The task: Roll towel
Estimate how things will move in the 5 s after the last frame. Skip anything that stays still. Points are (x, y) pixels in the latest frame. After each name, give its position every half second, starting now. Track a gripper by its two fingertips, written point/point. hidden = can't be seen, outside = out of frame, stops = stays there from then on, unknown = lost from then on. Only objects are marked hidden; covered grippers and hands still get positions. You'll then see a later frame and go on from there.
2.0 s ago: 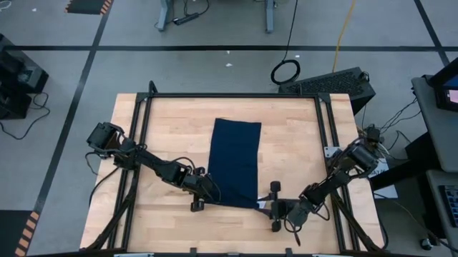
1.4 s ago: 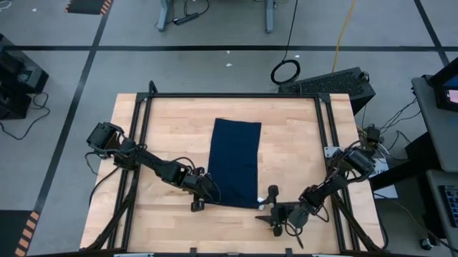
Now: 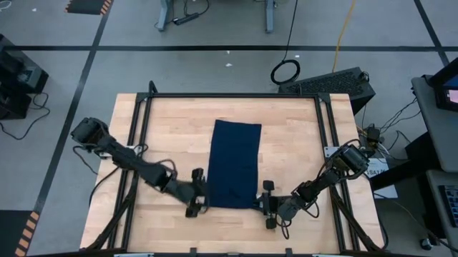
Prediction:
navy blue towel: (234, 165) (234, 165) (233, 165) (229, 168) (225, 171) (223, 172) (223, 169) (223, 171) (222, 172) stops
robot's left gripper: (213, 190)/(212, 205) (216, 199)/(214, 213) (215, 202)/(215, 206) (211, 209)/(211, 209) (206, 209)/(206, 209) (206, 208)/(206, 208) (205, 205)/(205, 205) (207, 208)/(207, 208) (208, 210)/(208, 210) (205, 211)/(205, 212) (201, 209)/(201, 217)
robot's right gripper: (250, 206)/(250, 202) (250, 206)/(250, 202) (250, 206)/(250, 202) (247, 210)/(247, 206) (244, 209)/(244, 206) (245, 210)/(245, 207) (246, 210)/(246, 206) (249, 222)/(248, 209) (241, 215)/(241, 207) (238, 213)/(238, 213) (236, 215)/(236, 215)

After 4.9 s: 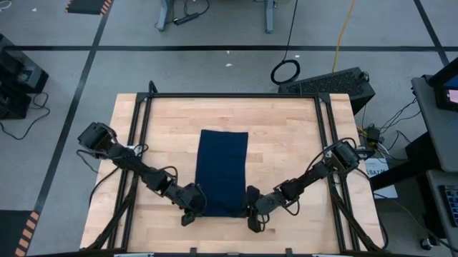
robot's left gripper: (202, 210)/(202, 217) (204, 204)/(203, 214) (204, 208)/(204, 219) (204, 210)/(204, 216) (205, 215)/(205, 216) (207, 209)/(207, 210) (212, 219)/(212, 219) (209, 216)/(209, 216) (205, 215)/(205, 216) stops
robot's right gripper: (237, 216)/(237, 216) (235, 213)/(235, 212) (236, 211)/(236, 211) (236, 211)/(236, 211) (238, 217)/(238, 215) (242, 217)/(241, 208) (243, 223)/(241, 216) (240, 216)/(239, 210) (239, 216)/(238, 213) (236, 225)/(234, 218) (233, 225)/(231, 215)

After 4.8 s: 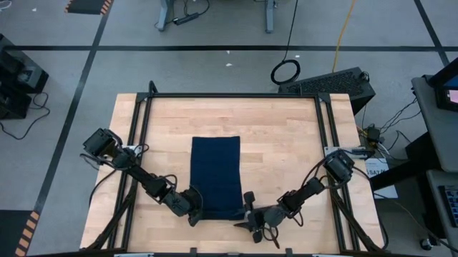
robot's left gripper: (205, 214)/(205, 215) (205, 214)/(205, 215) (205, 214)/(205, 215) (205, 213)/(206, 214) (205, 213)/(206, 215) (205, 213)/(206, 215) (205, 213)/(206, 215) (205, 213)/(206, 216) (200, 205)/(198, 216) (201, 214)/(199, 229) (196, 207)/(196, 219)
robot's right gripper: (233, 224)/(231, 215) (234, 224)/(232, 212) (234, 220)/(233, 209) (235, 220)/(235, 208) (235, 226)/(234, 214) (232, 227)/(231, 215) (231, 221)/(231, 210) (232, 216)/(232, 209) stops

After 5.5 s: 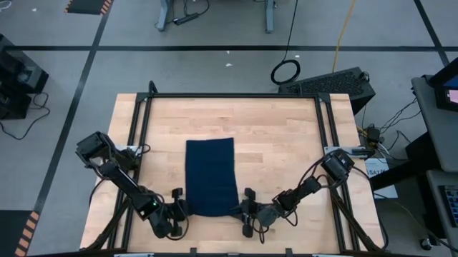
navy blue towel: (211, 178) (210, 180) (209, 182) (212, 185) (217, 187) stops
robot's right gripper: (229, 215)/(230, 212) (231, 222)/(231, 216) (225, 210)/(224, 203) (226, 198)/(227, 198) (230, 204)/(231, 203) (239, 231)/(239, 223) (240, 229)/(240, 227) (235, 219)/(235, 219) (238, 219)/(239, 217) (243, 234)/(244, 225) (235, 236)/(235, 226)

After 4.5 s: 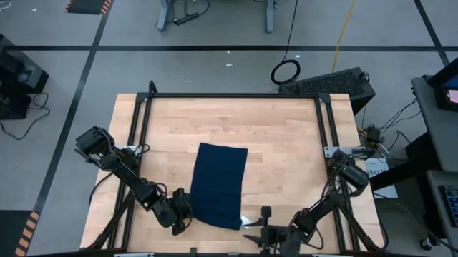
navy blue towel: (218, 186) (218, 186) (218, 186) (216, 185) (214, 184) (214, 183) (216, 185) (219, 188) (221, 191) (225, 190) (229, 188)
robot's left gripper: (194, 216)/(194, 217) (194, 216)/(194, 216) (195, 215)/(195, 216) (195, 216)/(195, 217) (191, 213)/(192, 222) (197, 210)/(196, 221) (198, 211)/(198, 224) (199, 219)/(199, 220) (201, 225)/(201, 226) (207, 219)/(207, 219) (209, 216)/(209, 216)
robot's right gripper: (243, 234)/(244, 225) (235, 236)/(235, 226) (229, 235)/(229, 223) (227, 225)/(228, 215) (227, 220)/(228, 216) (226, 219)/(226, 218) (226, 219)/(226, 218) (226, 224)/(226, 223) (233, 237)/(233, 231) (249, 234)/(249, 222) (237, 231)/(239, 220)

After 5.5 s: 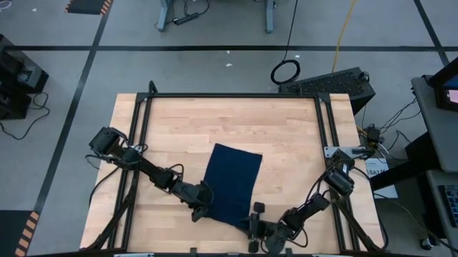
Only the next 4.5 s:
robot's left gripper: (211, 212)/(211, 213) (209, 206)/(209, 213) (205, 209)/(203, 220) (206, 205)/(204, 216) (206, 208)/(205, 212) (208, 209)/(208, 210) (210, 207)/(210, 207) (212, 203)/(212, 204) (211, 204)/(211, 204) (214, 198)/(214, 202)
robot's right gripper: (235, 225)/(236, 218) (236, 221)/(236, 221) (236, 221)/(236, 221) (235, 222)/(236, 221) (235, 223)/(235, 222) (239, 230)/(241, 222) (246, 237)/(246, 225) (239, 232)/(239, 221) (239, 222)/(240, 212) (239, 220)/(241, 211)

